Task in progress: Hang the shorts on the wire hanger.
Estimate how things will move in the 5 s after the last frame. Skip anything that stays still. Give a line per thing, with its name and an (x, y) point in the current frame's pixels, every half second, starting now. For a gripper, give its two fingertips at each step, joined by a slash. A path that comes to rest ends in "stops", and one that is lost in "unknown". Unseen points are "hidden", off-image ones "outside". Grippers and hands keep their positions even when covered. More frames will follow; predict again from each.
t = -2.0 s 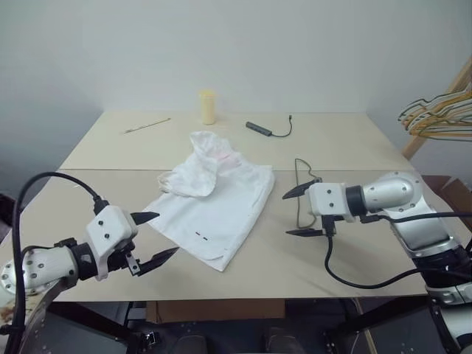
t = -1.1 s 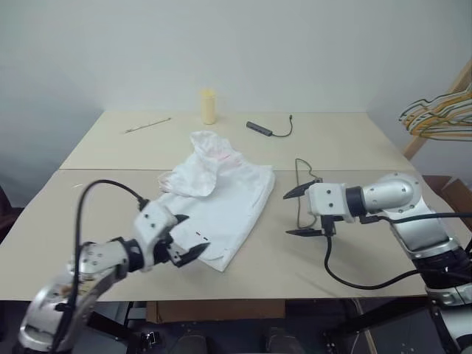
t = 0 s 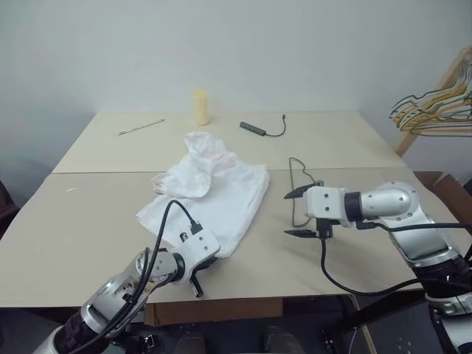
white shorts: (205, 197) (186, 204) (176, 212) (178, 211) (195, 213) (203, 181) (194, 133) (189, 170) (193, 208) (193, 232) (189, 236)
green wire hanger: (308, 190) (305, 190) (308, 190) (309, 191) (308, 190) (303, 188) (299, 186) (289, 187) (295, 189) (302, 192) (298, 190)
left gripper: (215, 254)/(218, 257) (147, 263)/(150, 268) (124, 274)/(126, 279) (120, 272)/(122, 276) (125, 267)/(126, 271) (127, 188)/(129, 192) (122, 97)/(124, 101) (109, 178)/(110, 181) (114, 253)/(115, 267) (112, 293)/(113, 319) (136, 222)/(145, 263)
right gripper: (284, 198)/(284, 232) (271, 189)/(273, 218) (242, 191)/(248, 215) (245, 206)/(249, 212) (267, 222)/(269, 226) (268, 179)/(269, 183) (249, 111)/(250, 115) (254, 172)/(255, 176) (261, 214)/(267, 223) (271, 242)/(282, 258) (292, 194)/(278, 216)

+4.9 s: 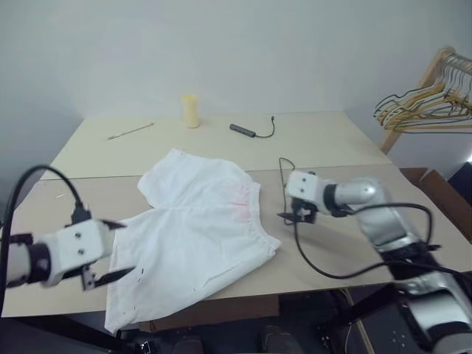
white shorts: (190, 235) (186, 240) (170, 246) (171, 245) stops
green wire hanger: (299, 190) (294, 189) (282, 183) (283, 183) (284, 183) (265, 155) (233, 125) (212, 120) (211, 134) (189, 128) (167, 110)
left gripper: (127, 226)/(136, 267) (171, 209)/(178, 247) (178, 205)/(184, 242) (186, 207)/(191, 245) (192, 209)/(198, 247) (201, 178)/(219, 200) (207, 151)/(229, 152) (209, 127)/(214, 129) (212, 130)/(215, 132) (192, 120)/(195, 122) (177, 113)/(180, 117)
right gripper: (289, 189)/(277, 215) (304, 212)/(285, 220) (287, 202)/(268, 201) (287, 199)/(270, 204) (280, 200)/(275, 204) (272, 184)/(269, 186) (252, 169)/(251, 171) (236, 170)/(235, 172) (237, 180)/(236, 182) (255, 174)/(243, 199) (257, 190)/(255, 210)

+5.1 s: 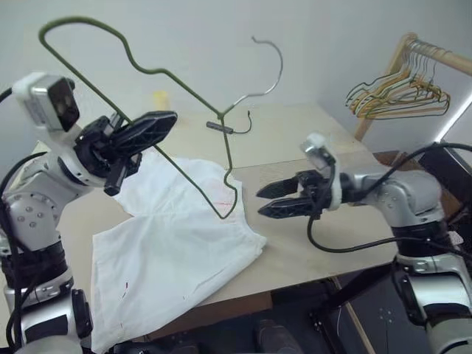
green wire hanger: (162, 106) (165, 99) (169, 96) (170, 99) (173, 103) (177, 107) (181, 103) (207, 88) (259, 166) (288, 208) (291, 211)
left gripper: (175, 112)/(178, 116) (174, 106)/(177, 109) (177, 104)/(180, 107) (179, 106)/(182, 110) (183, 109)/(185, 113) (185, 113)/(188, 117) (186, 116)/(189, 122) (194, 137)/(200, 154) (185, 190)/(194, 220) (186, 213)/(194, 248) (189, 219)/(194, 254)
right gripper: (256, 195)/(257, 212) (240, 197)/(241, 213) (228, 199)/(229, 208) (228, 196)/(228, 202) (229, 193)/(227, 202) (230, 198)/(229, 207) (227, 203)/(226, 206) (231, 191)/(231, 194) (280, 229)/(279, 232) (312, 254)/(311, 257) (311, 251)/(310, 254)

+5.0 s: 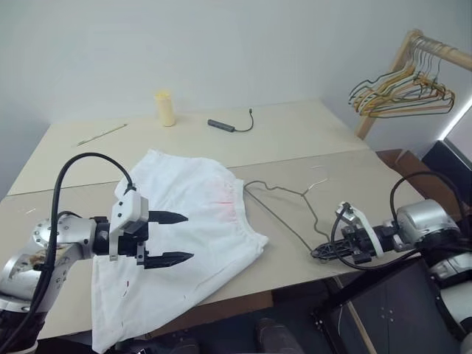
white shorts: (175, 245) (174, 244) (176, 243) (180, 239) (184, 234) (184, 230) (175, 239) (168, 247) (168, 249) stops
green wire hanger: (291, 211) (282, 211) (267, 204) (262, 191) (256, 179) (244, 167) (221, 171) (201, 174) (200, 179) (198, 184) (195, 178)
left gripper: (189, 219)/(194, 254) (187, 220)/(193, 255) (186, 222)/(193, 257) (186, 222)/(194, 256) (185, 221)/(194, 256) (183, 206)/(190, 242) (171, 166)/(174, 202) (166, 144)/(164, 178) (163, 158)/(164, 182) (161, 172)/(164, 186) (157, 170)/(162, 180)
right gripper: (311, 251)/(310, 254) (308, 253)/(307, 256) (297, 243)/(296, 246) (289, 233)/(288, 236) (281, 222)/(280, 225) (271, 212)/(271, 215) (259, 212)/(259, 215) (249, 211)/(249, 214) (249, 213)/(248, 216) (248, 215)/(247, 218) (255, 198)/(251, 209)

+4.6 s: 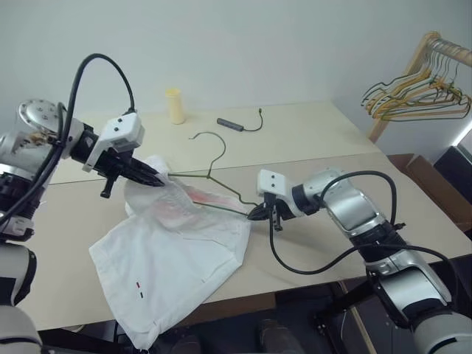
white shorts: (168, 250) (166, 251) (165, 251) (166, 250) (168, 248) (187, 242) (201, 239) (204, 232) (205, 229) stops
green wire hanger: (198, 184) (194, 177) (191, 170) (190, 167) (189, 163) (187, 167) (191, 175) (199, 172) (200, 167) (202, 167) (204, 168)
left gripper: (159, 174)/(164, 185) (157, 169)/(162, 179) (154, 164)/(159, 174) (150, 163)/(155, 172) (147, 161)/(152, 171) (145, 165)/(150, 174) (149, 170)/(154, 179) (156, 165)/(161, 174) (156, 161)/(162, 171) (158, 161)/(163, 171) (161, 159)/(166, 173)
right gripper: (248, 215)/(247, 218) (256, 193)/(252, 206) (262, 179)/(254, 199) (254, 195)/(249, 208) (246, 211)/(245, 217) (257, 204)/(256, 207) (264, 187)/(263, 190) (254, 168)/(253, 172) (245, 163)/(243, 174) (245, 168)/(241, 184) (247, 173)/(240, 185)

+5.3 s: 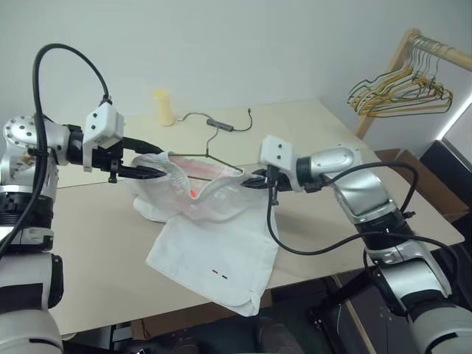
white shorts: (210, 229) (229, 207) (269, 209) (323, 189) (361, 180) (381, 175) (381, 178) (381, 181) (384, 185) (387, 185) (395, 186)
green wire hanger: (205, 166) (249, 140) (323, 152) (389, 154) (437, 141) hidden hidden hidden hidden hidden hidden
left gripper: (164, 152)/(167, 174) (145, 95)/(159, 133) (167, 118)/(178, 159) (159, 103)/(176, 143) (159, 101)/(176, 141) (160, 102)/(178, 142) (162, 107)/(180, 146) (164, 111)/(182, 150) (166, 113)/(182, 155) (161, 119)/(179, 159) (141, 154)/(162, 185)
right gripper: (249, 174)/(240, 184) (280, 168)/(277, 173) (326, 176)/(322, 180) (391, 161)/(388, 165) (443, 140)/(441, 145) outside outside outside outside (427, 95)/(400, 109) (294, 145)/(264, 156)

